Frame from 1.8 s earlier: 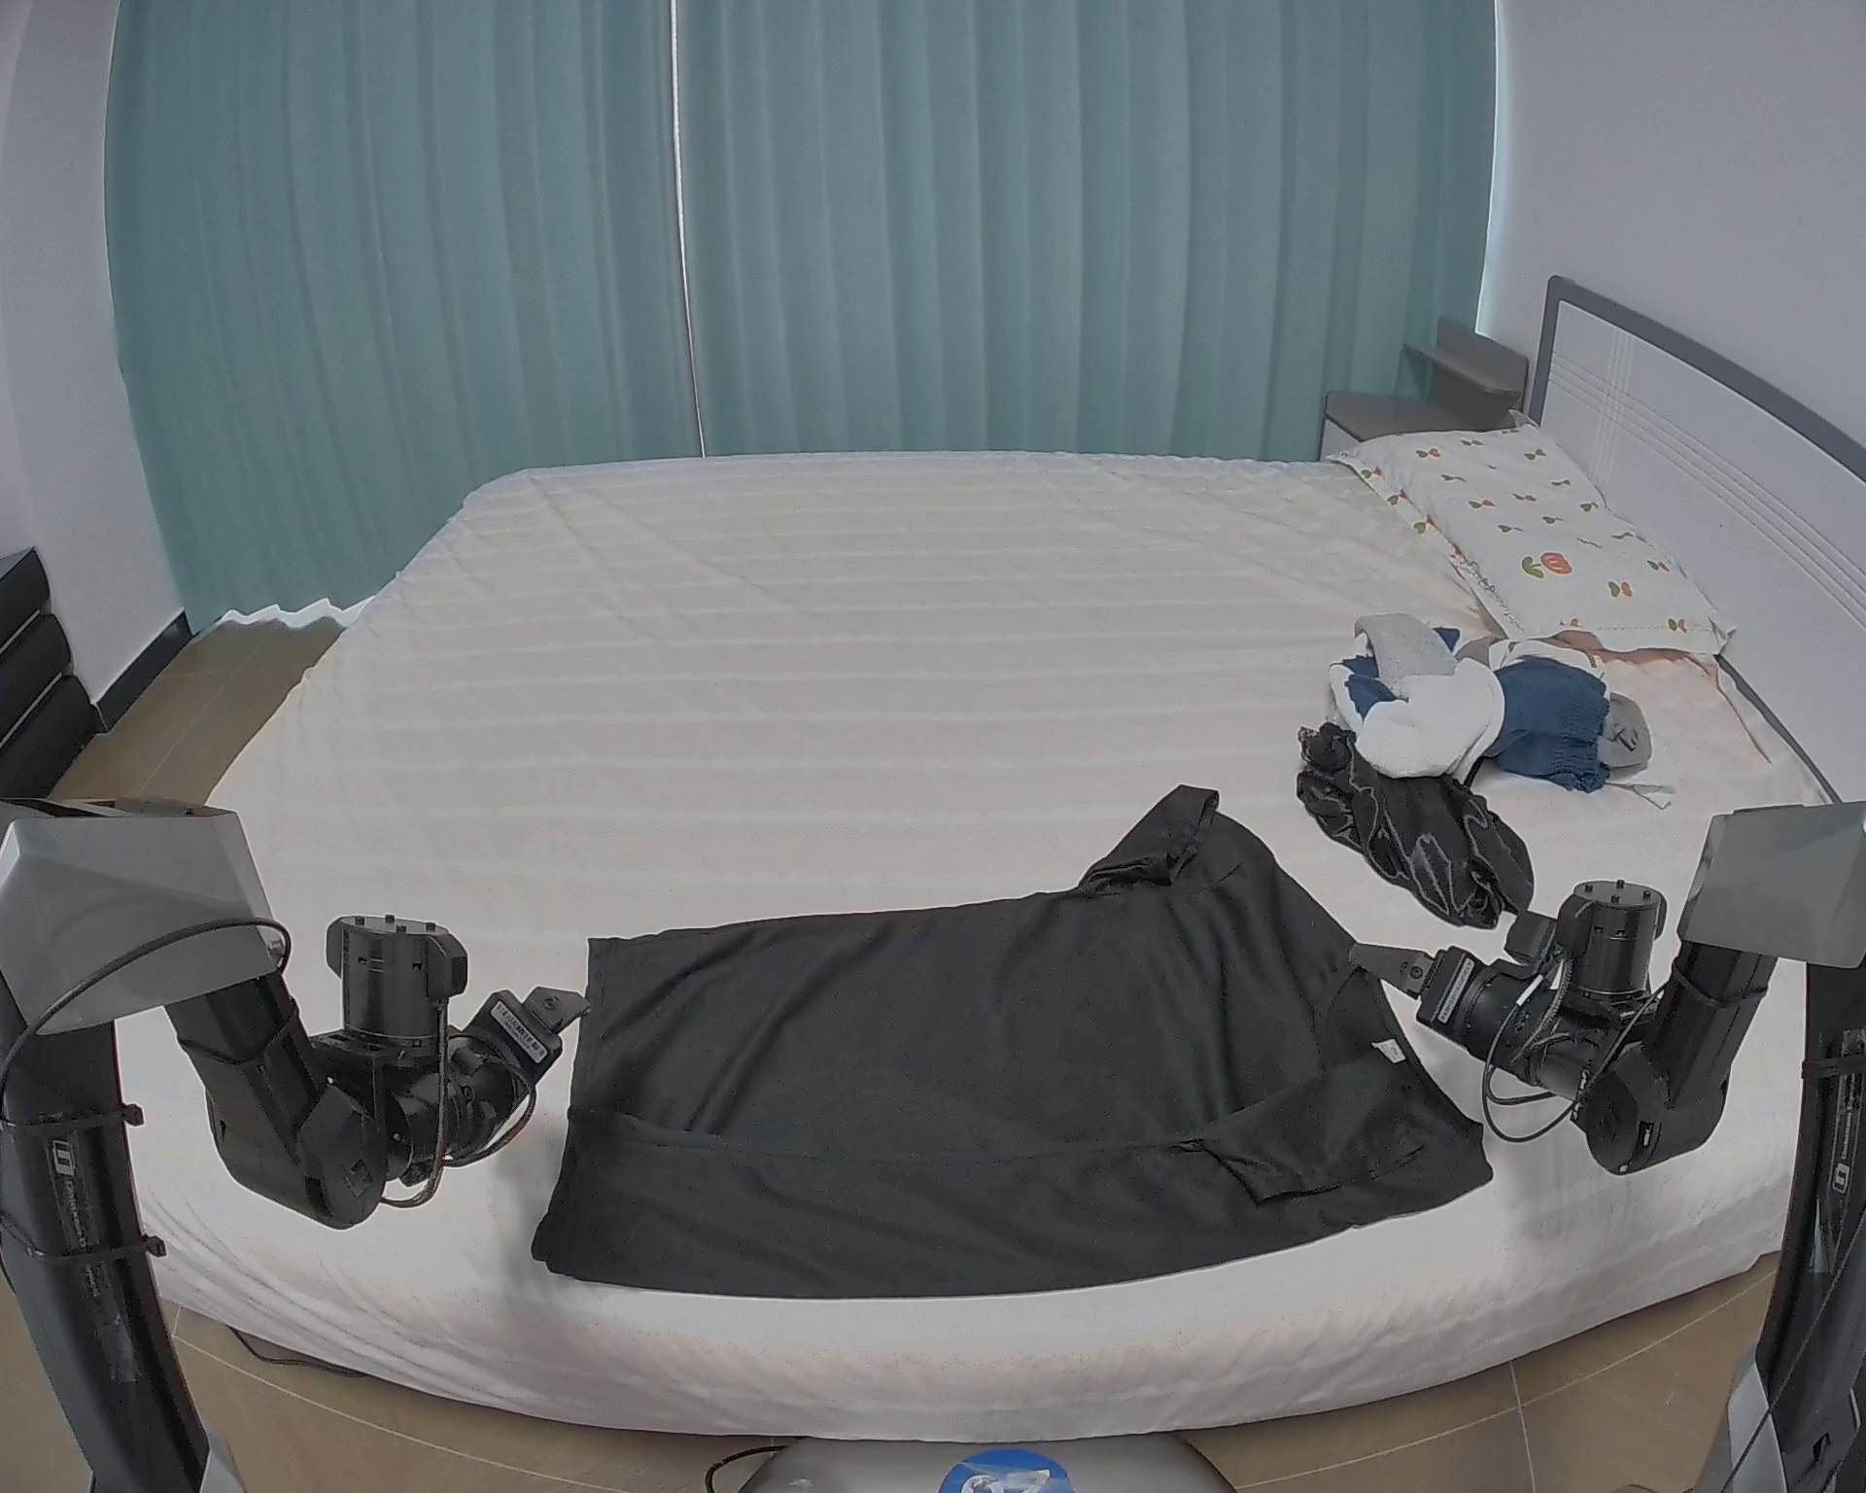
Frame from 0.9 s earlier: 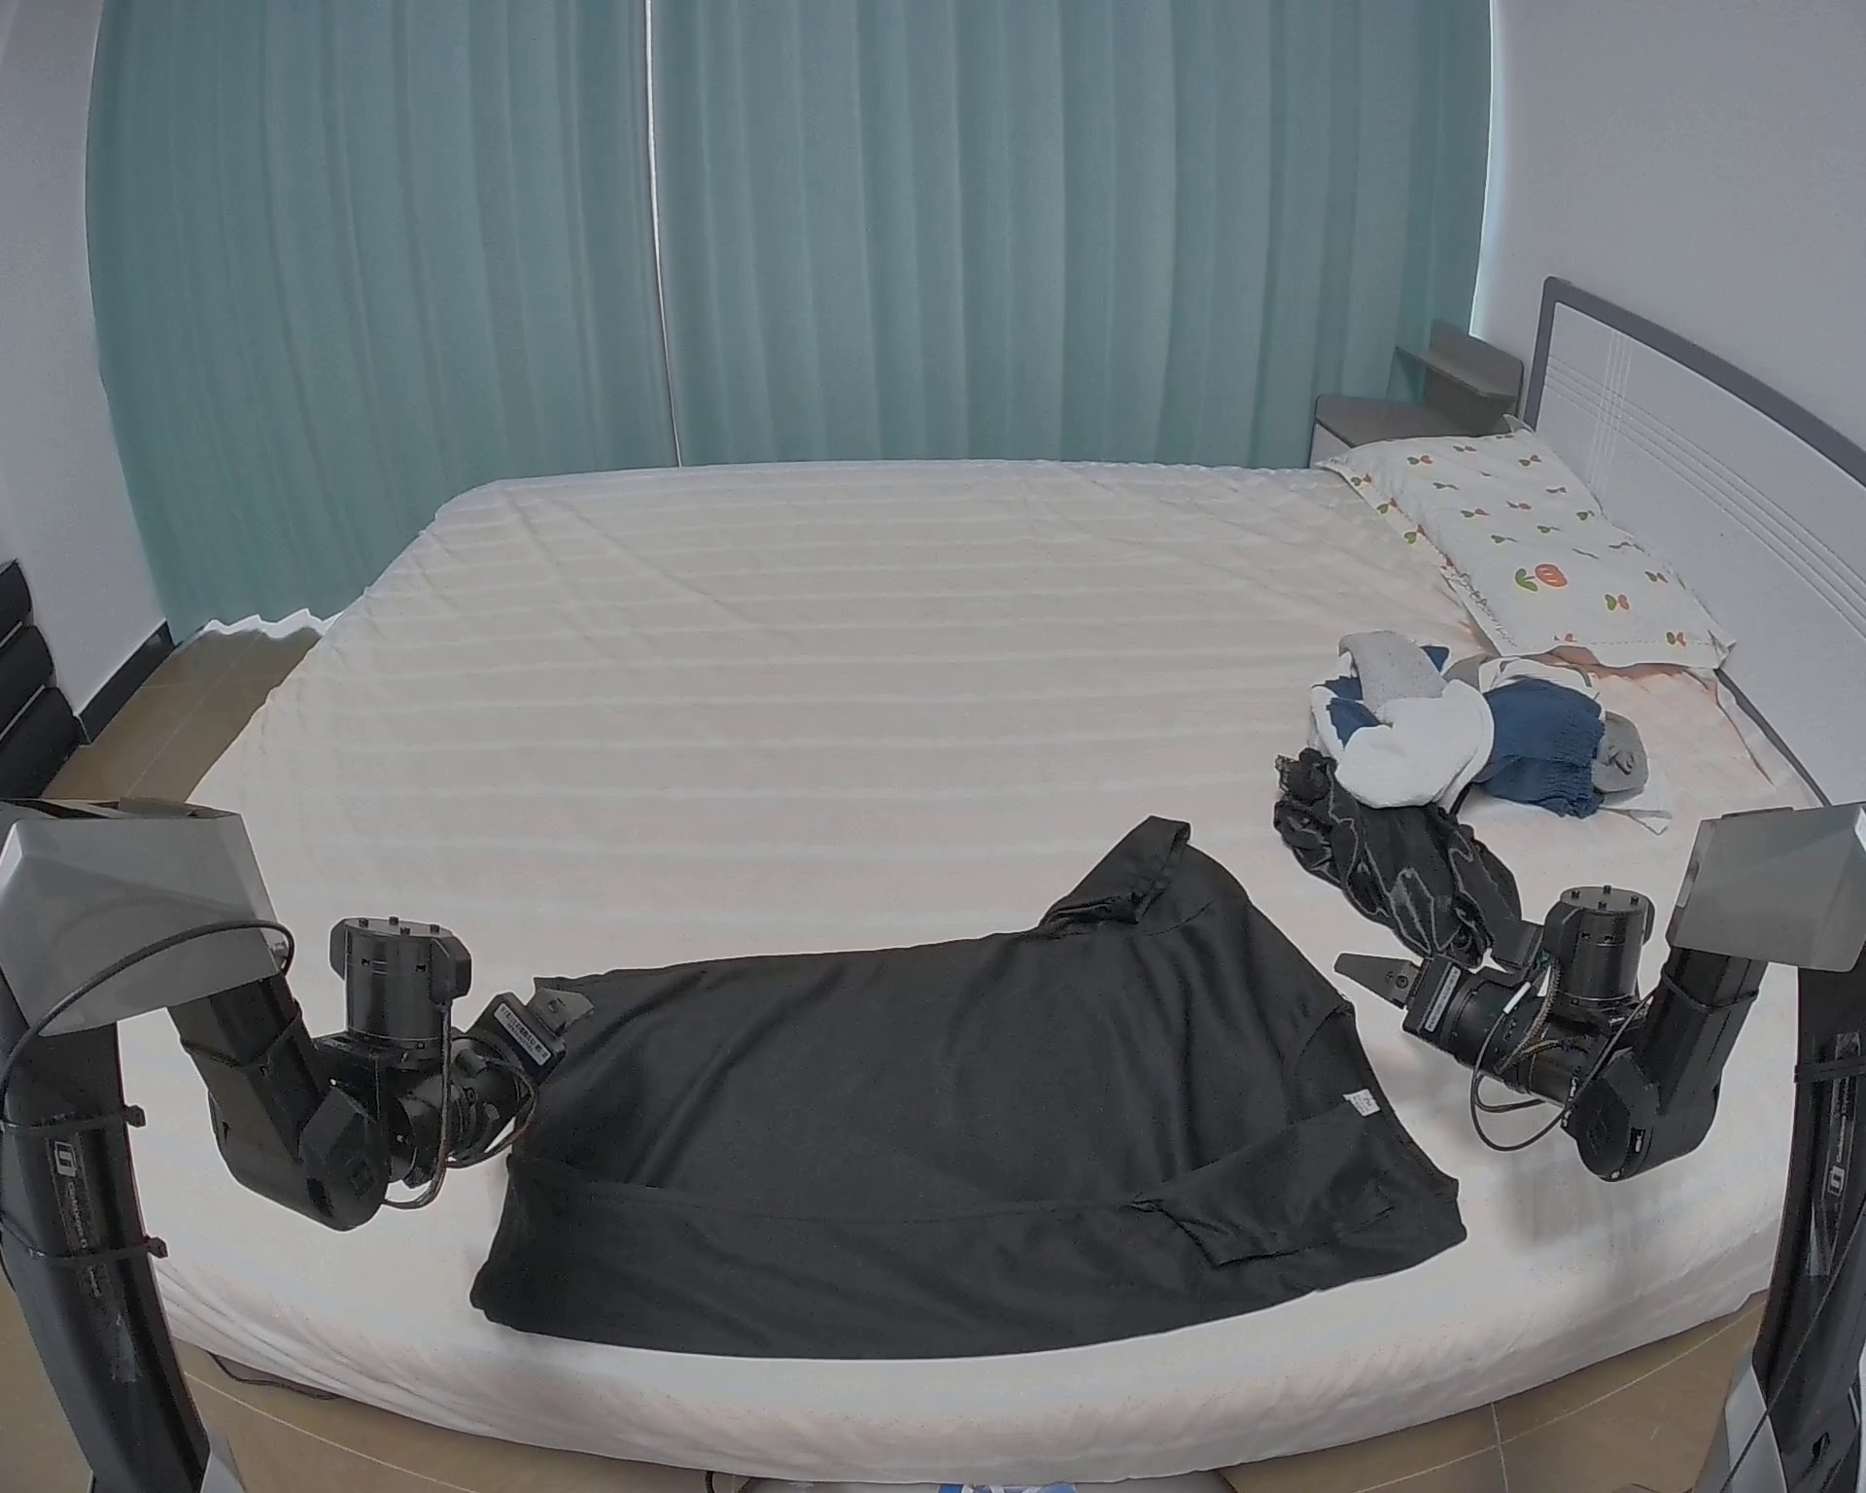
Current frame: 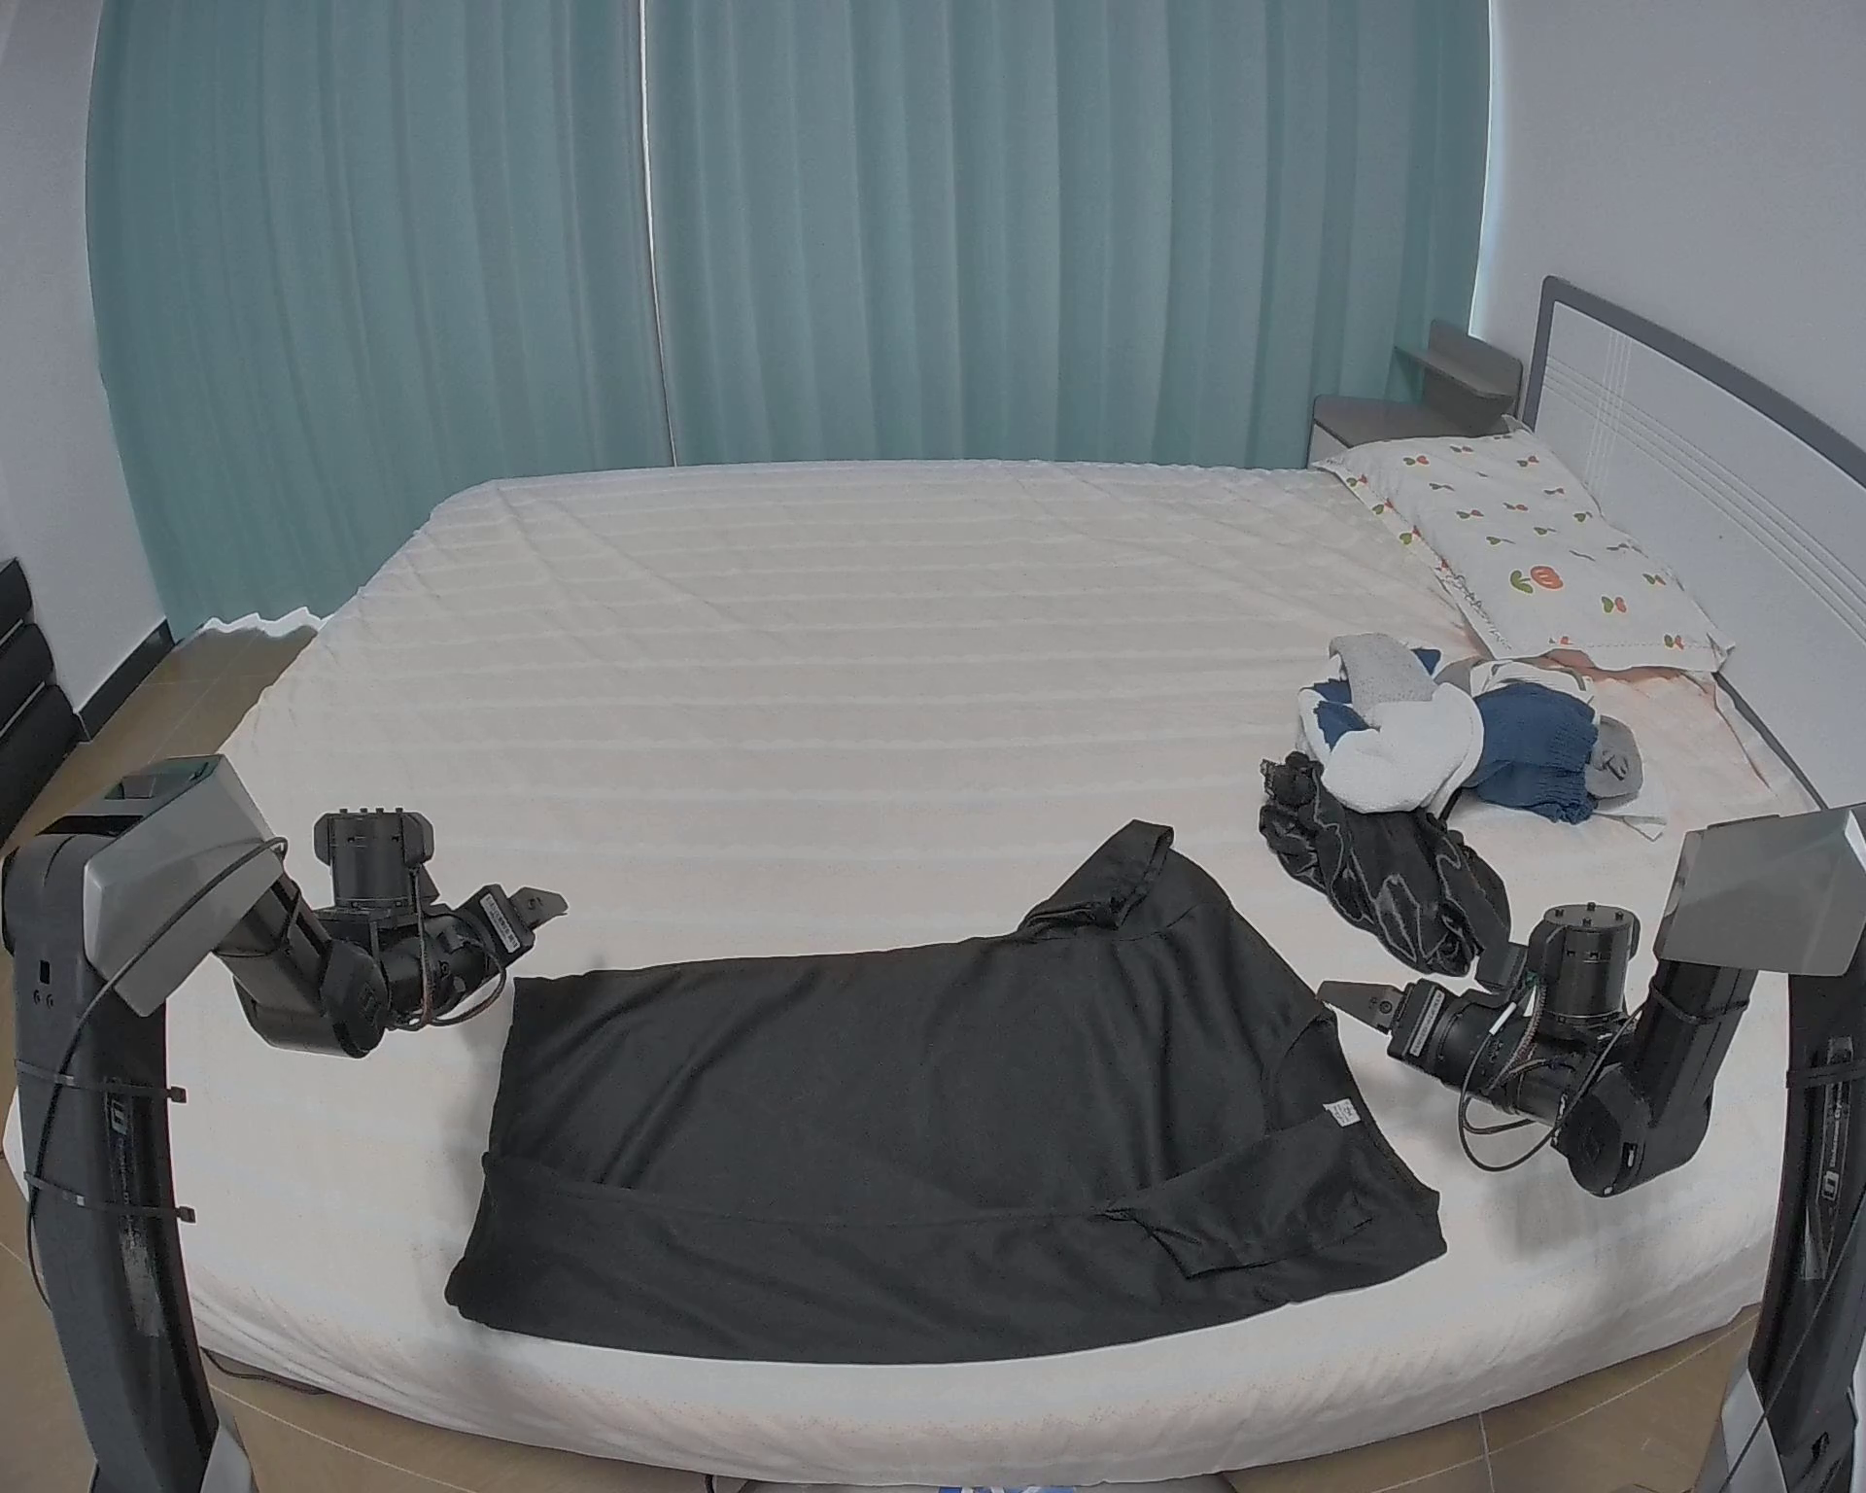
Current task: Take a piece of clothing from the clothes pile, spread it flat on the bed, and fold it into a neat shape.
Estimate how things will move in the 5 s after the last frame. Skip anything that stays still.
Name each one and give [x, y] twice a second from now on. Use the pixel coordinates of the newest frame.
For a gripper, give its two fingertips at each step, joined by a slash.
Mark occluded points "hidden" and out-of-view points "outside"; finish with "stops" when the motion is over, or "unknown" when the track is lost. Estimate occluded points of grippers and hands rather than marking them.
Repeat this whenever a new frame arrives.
robot's left gripper: [481, 966]/[561, 905] [510, 983]/[591, 934] [517, 963]/[598, 917] [513, 967]/[593, 922] [534, 974]/[577, 950] [549, 971]/[553, 968] [543, 982]/[547, 979] [541, 980]/[545, 977] [532, 952]/[536, 949] [501, 919]/[506, 916] [468, 891]/[473, 888]
robot's right gripper: [1326, 982]/[1397, 1022] [1319, 996]/[1390, 1035] [1317, 1000]/[1388, 1039] [1308, 1002]/[1379, 1040] [1289, 983]/[1362, 1022] [1233, 889]/[1315, 932] [1183, 849]/[1269, 889] [1184, 873]/[1233, 898] [1234, 869]/[1239, 871] [1245, 832]/[1250, 835] [1251, 814]/[1256, 817]

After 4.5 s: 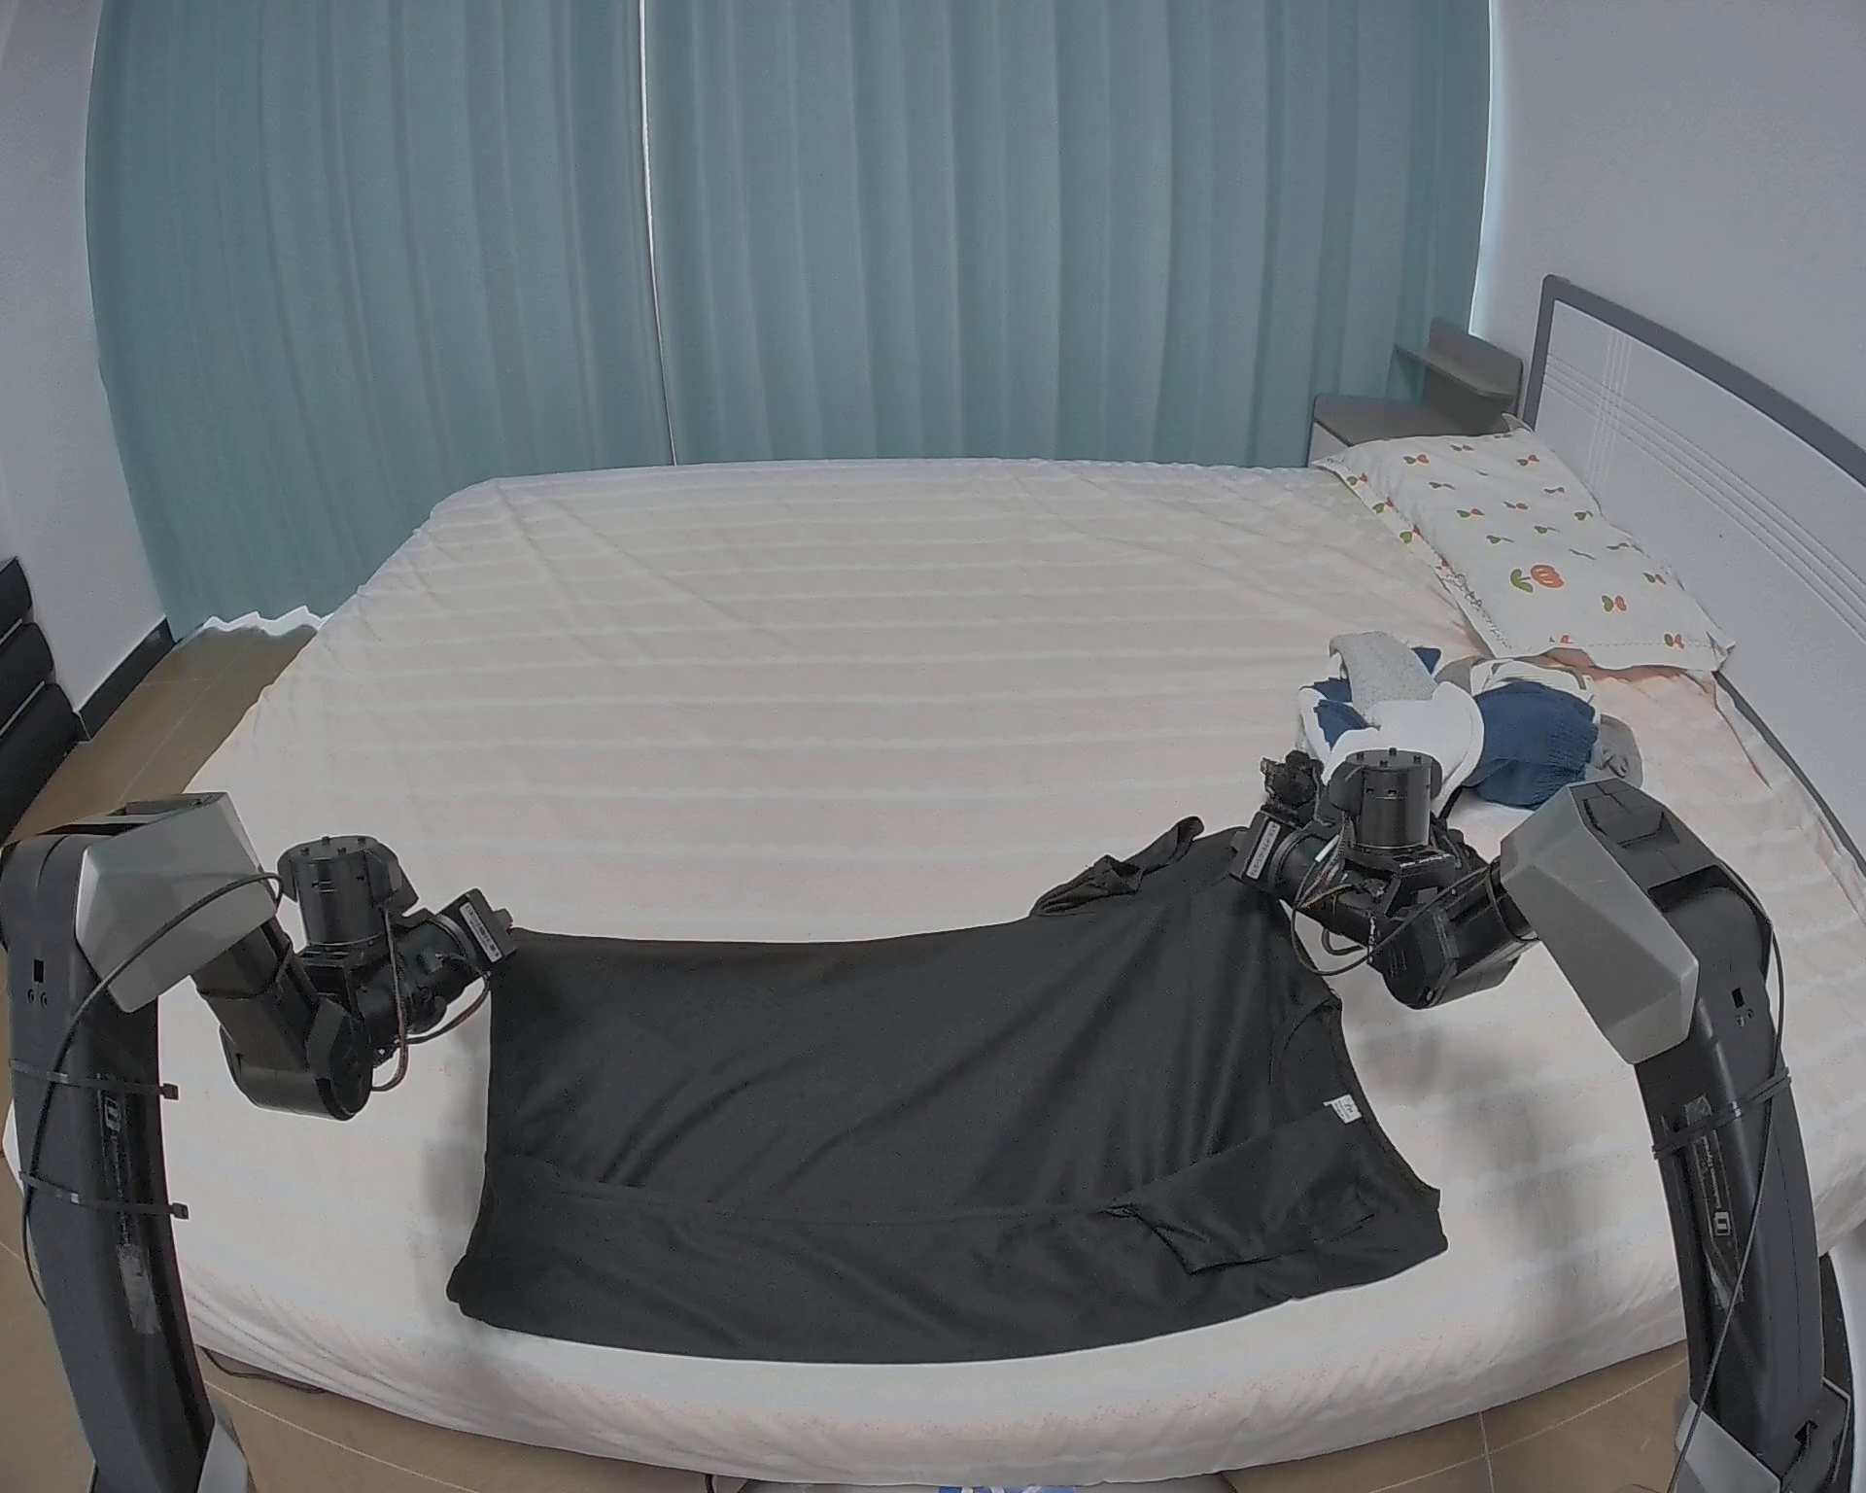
robot's left gripper: [501, 919]/[506, 916] [468, 891]/[473, 888] [467, 890]/[472, 886] [465, 904]/[469, 900] [467, 904]/[471, 901] [469, 910]/[473, 906] [468, 908]/[472, 905] [445, 887]/[449, 884] [449, 905]/[453, 903] [442, 926]/[447, 924] [450, 989]/[455, 988]
robot's right gripper: [1245, 832]/[1250, 835] [1251, 814]/[1256, 817] [1262, 821]/[1267, 823] [1253, 858]/[1266, 863] [1201, 842]/[1280, 885] [1208, 851]/[1253, 880] [1250, 848]/[1254, 850] [1292, 802]/[1296, 805] [1300, 845]/[1304, 848] [1317, 897]/[1322, 899] [1321, 959]/[1325, 961]

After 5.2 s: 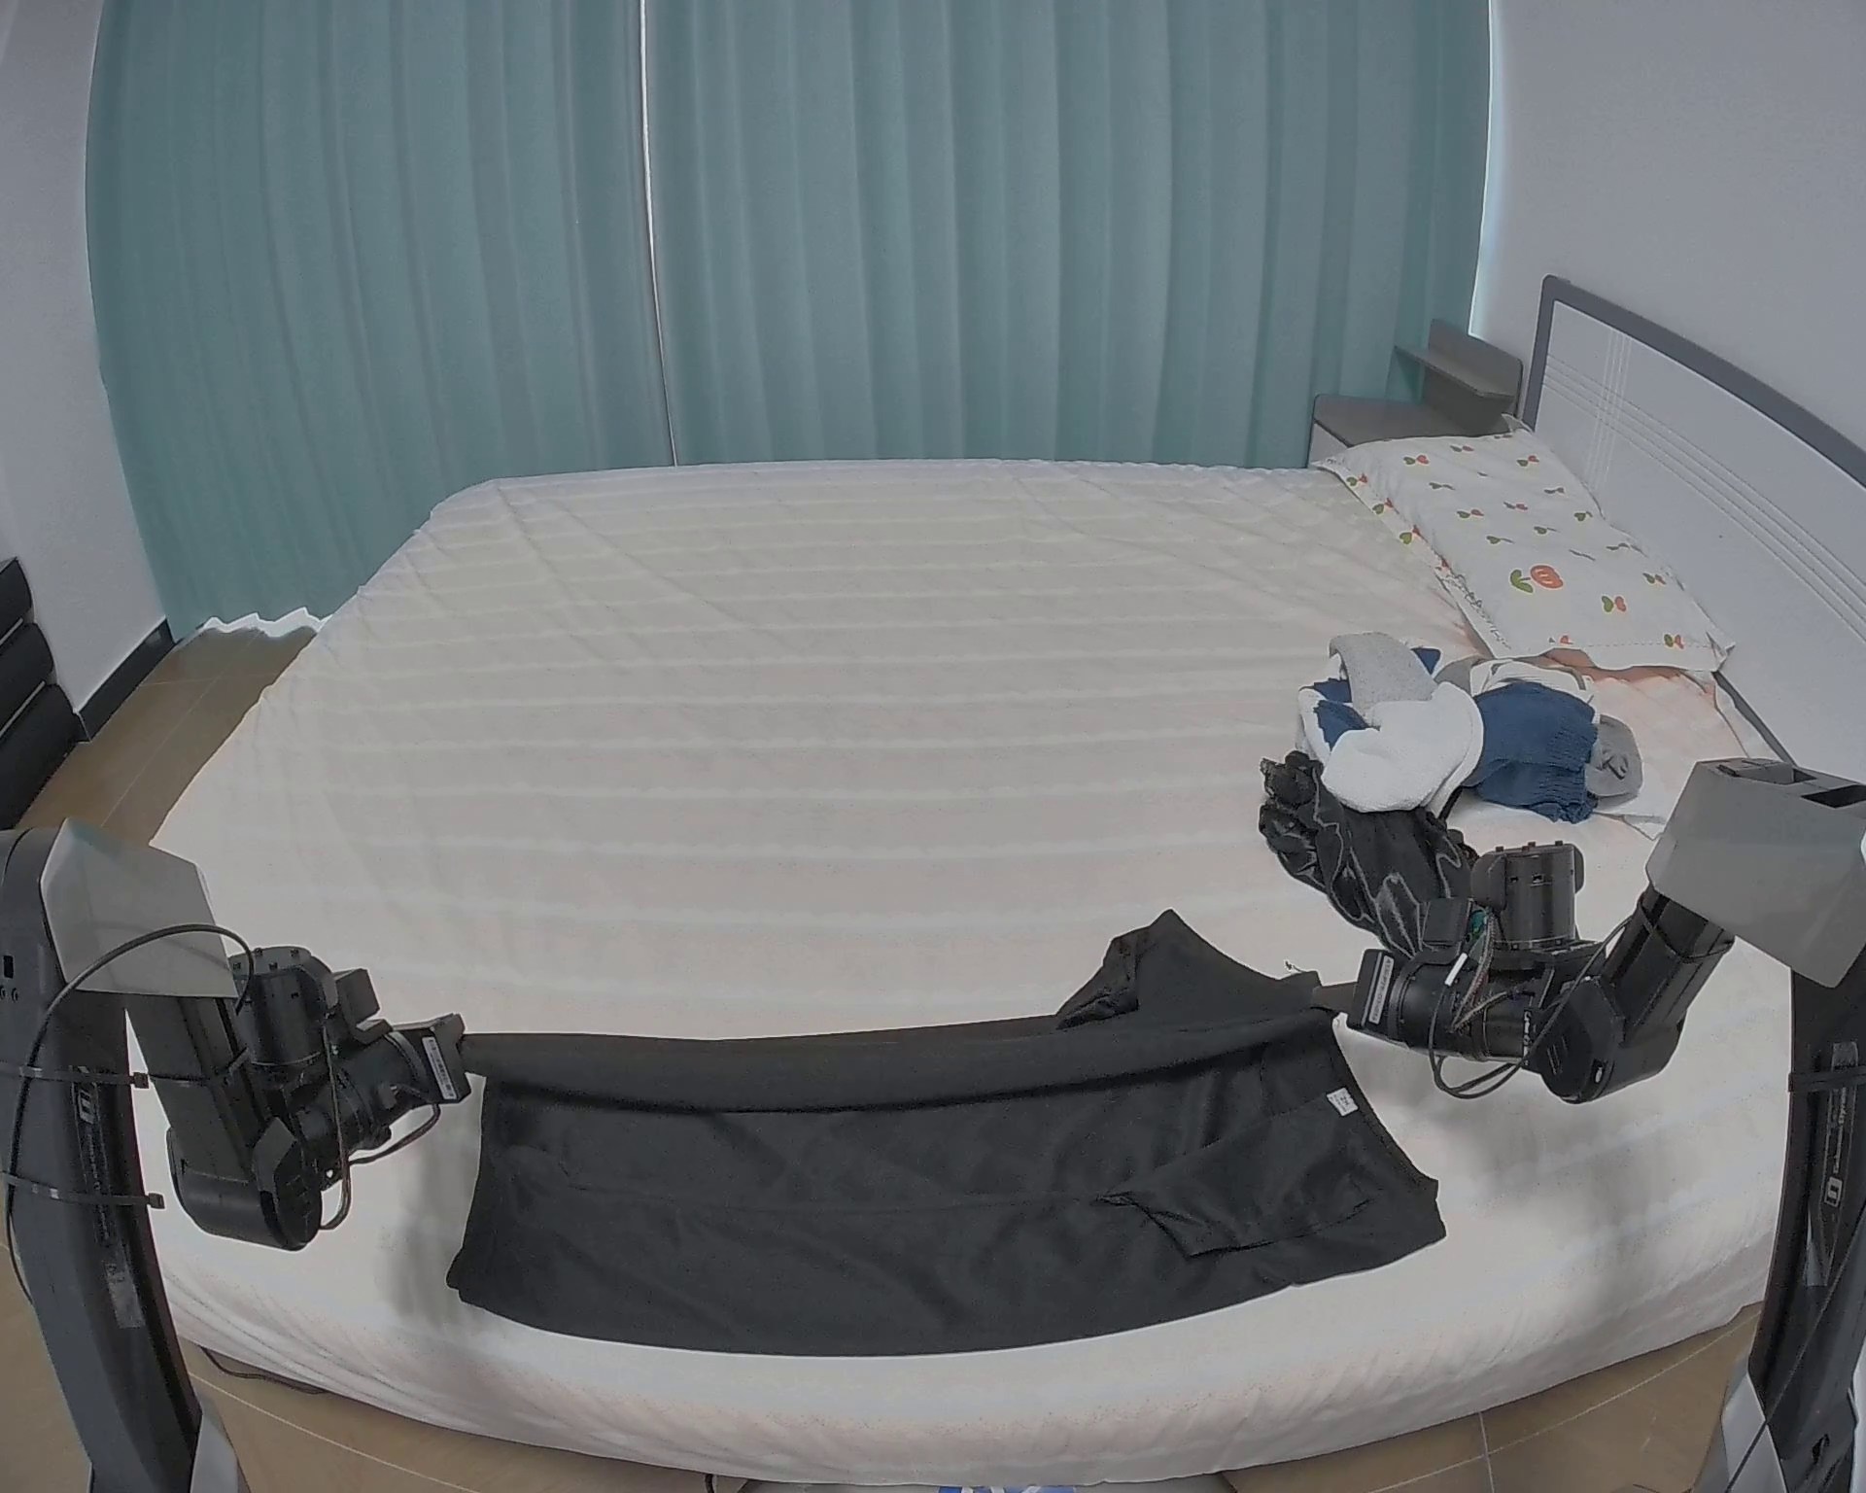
robot's left gripper: [453, 1020]/[459, 1019] [464, 1107]/[470, 1107] [465, 1132]/[471, 1132] [458, 1154]/[466, 1155] [399, 1140]/[496, 1135] [343, 1077]/[414, 1030] [457, 1058]/[533, 999] [481, 1075]/[559, 1018] [513, 1060]/[521, 1055] [504, 1030]/[508, 1027] [488, 1035]/[492, 1031]
robot's right gripper: [1323, 986]/[1328, 988] [1330, 1035]/[1334, 1035] [1346, 1077]/[1351, 1077] [1347, 1095]/[1351, 1095] [1313, 1079]/[1397, 1084] [1362, 984]/[1436, 1026] [1308, 967]/[1376, 1026] [1292, 958]/[1352, 1029] [1316, 995]/[1320, 998] [1332, 974]/[1335, 978] [1347, 958]/[1349, 962]

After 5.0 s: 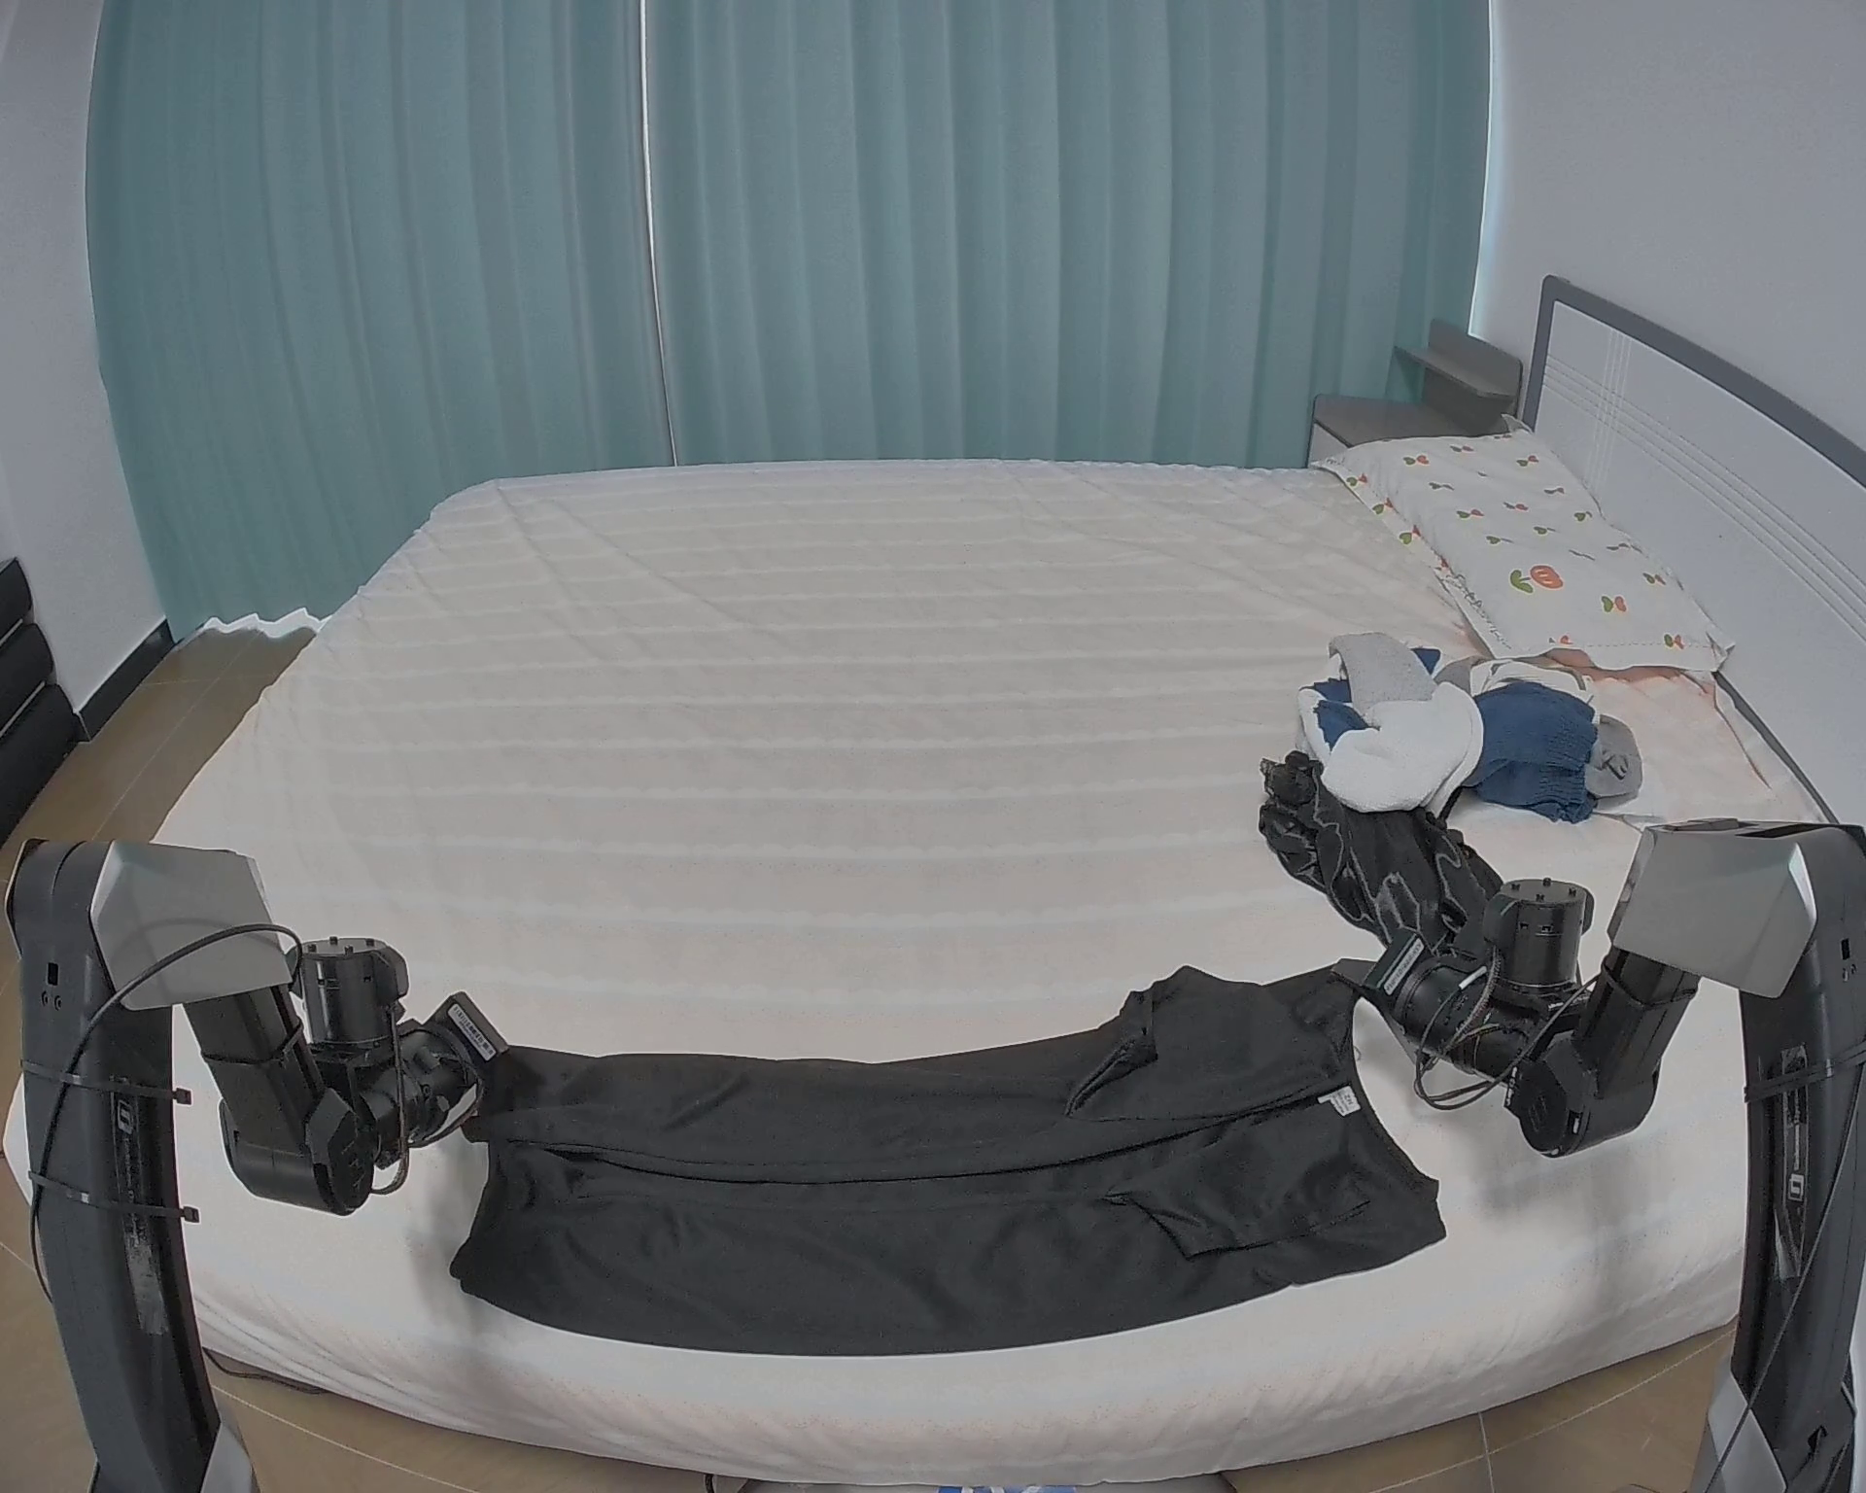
robot's left gripper: [488, 1035]/[492, 1031] [479, 1027]/[483, 1022] [465, 1059]/[512, 1017] [452, 1073]/[525, 1007] stops
robot's right gripper: [1347, 958]/[1349, 962] [1357, 953]/[1359, 957] [1338, 962]/[1361, 990] [1289, 950]/[1358, 995] [1236, 997]/[1317, 1014] [1295, 1042]/[1300, 1042] [1328, 1075]/[1332, 1076] [1306, 1096]/[1376, 1089] [1226, 1001]/[1312, 1022] [1119, 1022]/[1209, 1062] [1107, 1032]/[1201, 1071]

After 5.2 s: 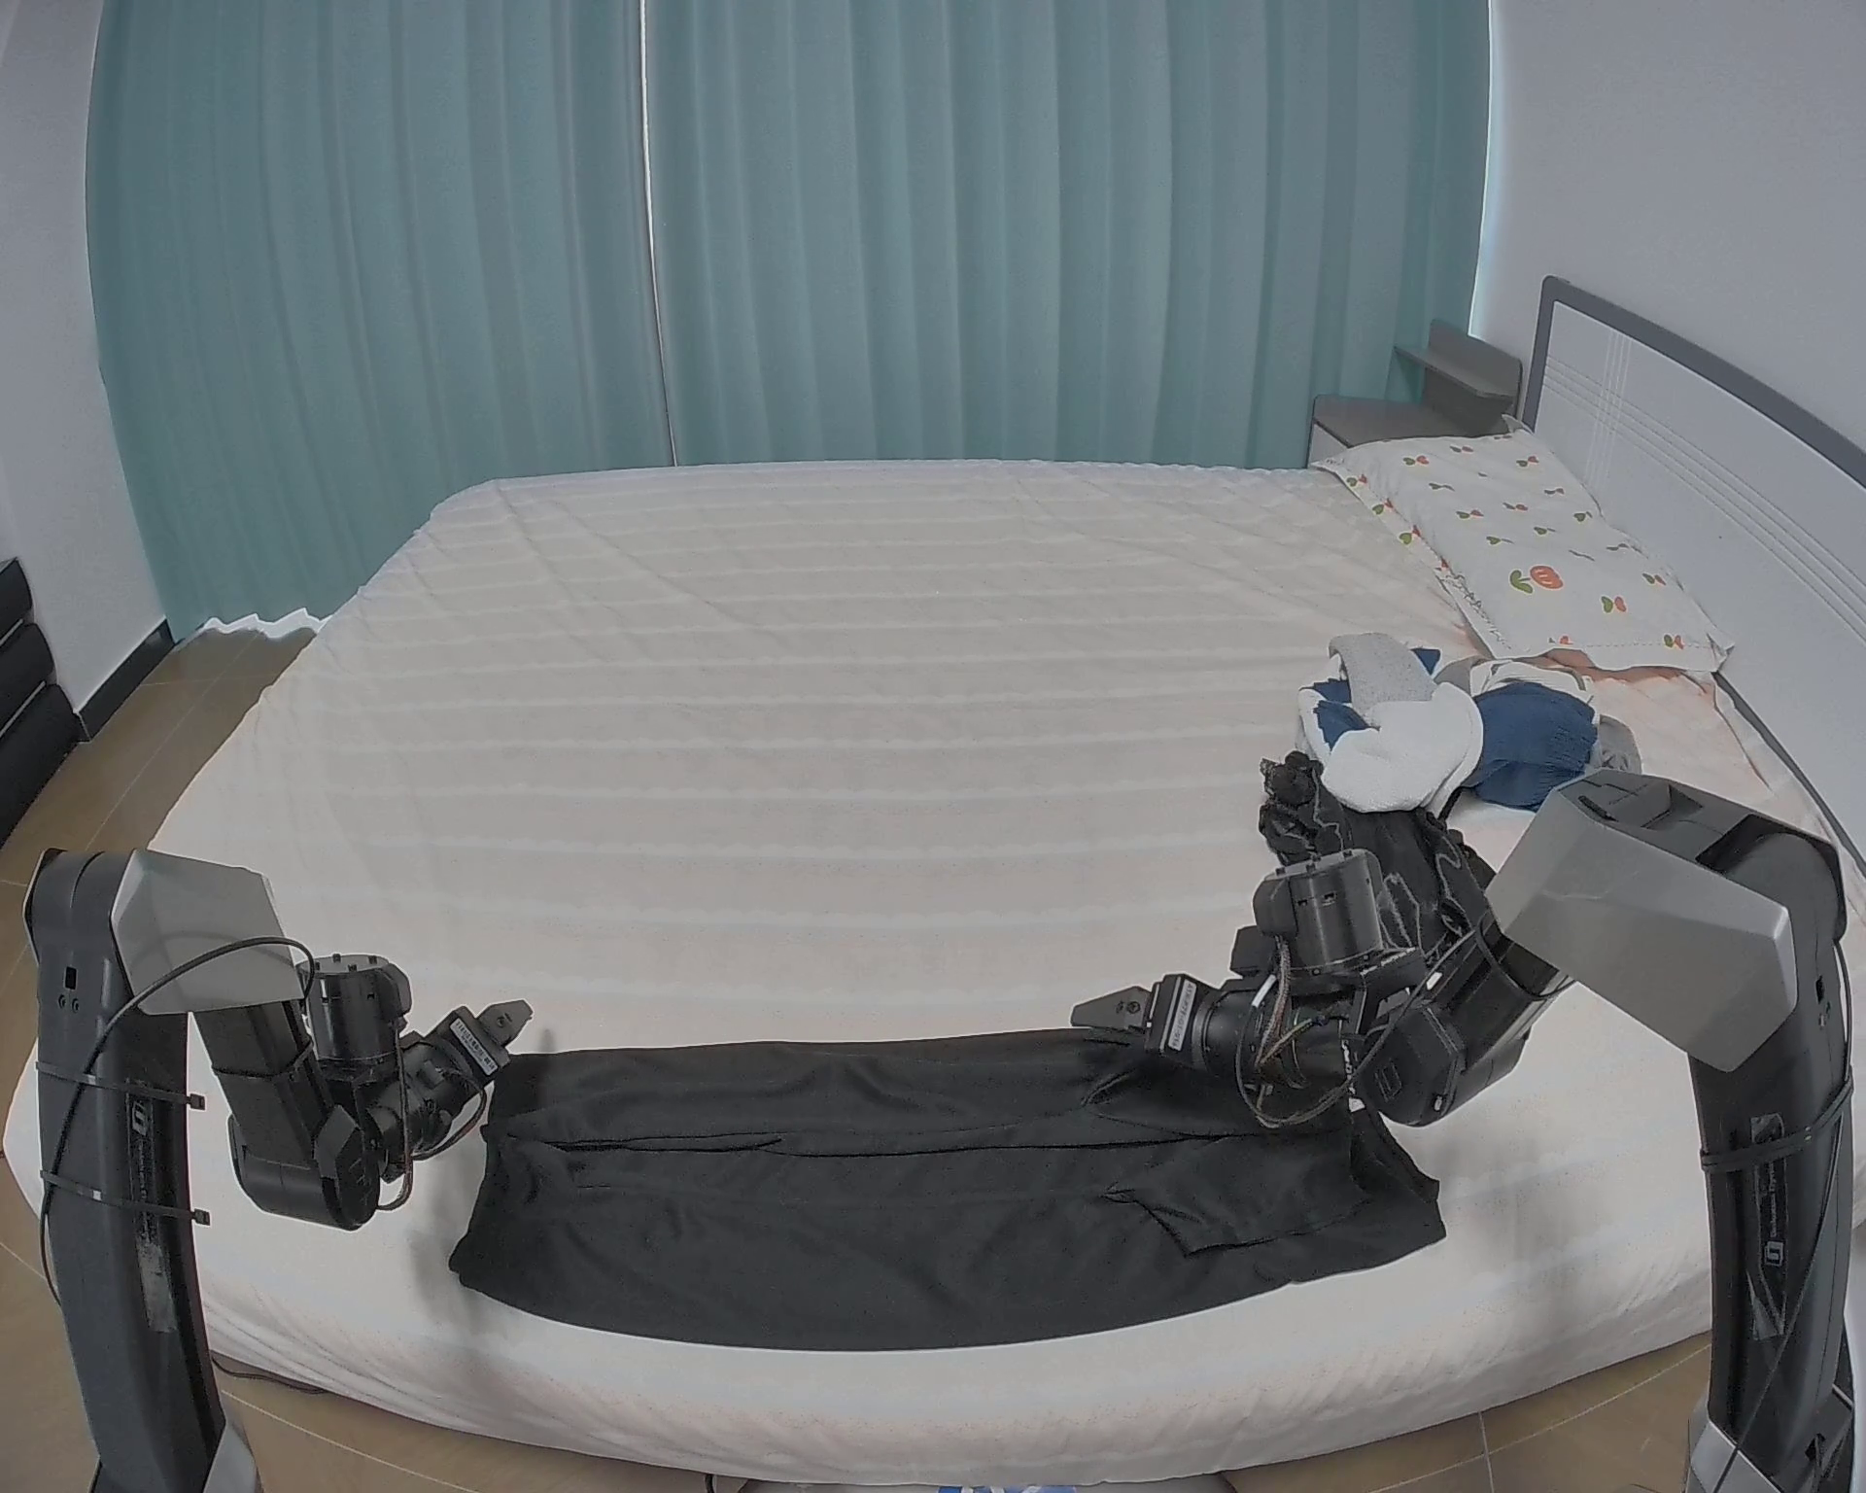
robot's left gripper: [451, 1076]/[524, 1010] [451, 1075]/[524, 1009] [451, 1075]/[524, 1009] [452, 1075]/[525, 1010] [451, 1075]/[523, 1008] [421, 1040]/[487, 960] [459, 1093]/[547, 1028] [529, 1168]/[634, 1122] [554, 1163]/[652, 1105] [502, 1163]/[591, 1094] [461, 1160]/[546, 1085]
robot's right gripper: [1082, 1006]/[1178, 1046] [1079, 916]/[1165, 975] [1082, 983]/[1180, 1019] [1032, 982]/[1132, 1016] [1037, 940]/[1131, 985] [1131, 976]/[1219, 1045] [1149, 1021]/[1240, 1090] [1144, 1032]/[1237, 1100] [1133, 1040]/[1227, 1106] [1160, 1033]/[1253, 1101] [1164, 1035]/[1256, 1103]

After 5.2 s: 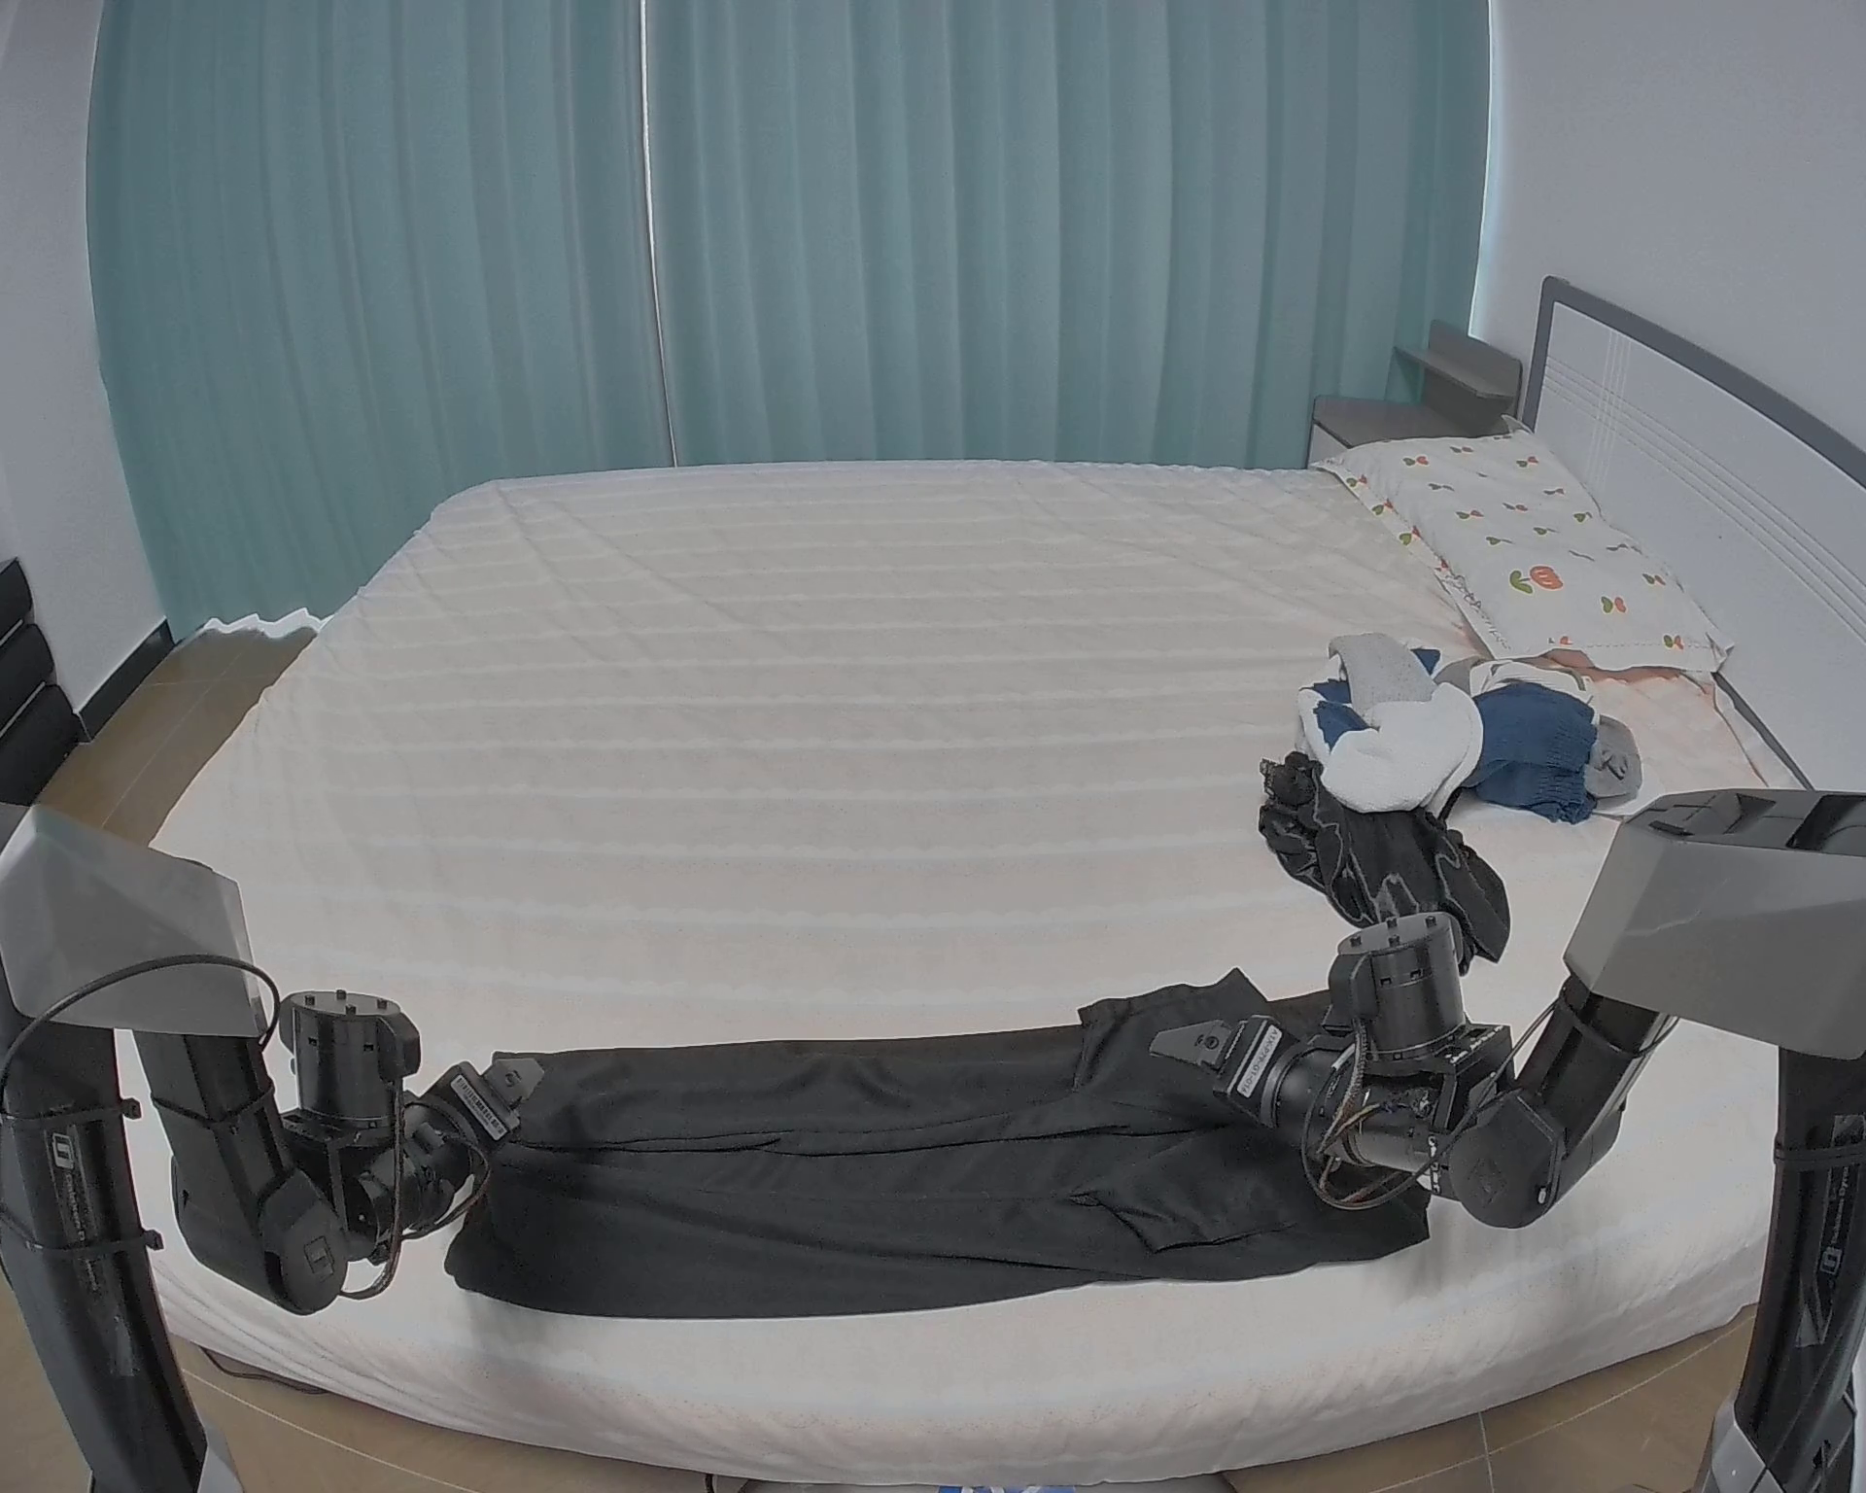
robot's left gripper: [452, 1148]/[537, 1071] [473, 1145]/[556, 1069] [501, 1124]/[545, 1085] [505, 1095]/[509, 1090] [501, 1077]/[505, 1072] [497, 1065]/[501, 1060] [478, 1091]/[524, 1043] [474, 1126]/[556, 1066] [511, 1107]/[525, 1097] [480, 1074]/[485, 1070] [478, 1106]/[482, 1102]
robot's right gripper: [1164, 1035]/[1257, 1103] [1164, 1033]/[1256, 1102] [1180, 1035]/[1271, 1104] [1214, 1057]/[1307, 1126] [1242, 1045]/[1332, 1115] [1289, 1053]/[1294, 1057] [1290, 1042]/[1295, 1046] [1277, 1049]/[1283, 1053] [1278, 1050]/[1283, 1054] [1277, 1011]/[1282, 1015] [1294, 960]/[1299, 965]

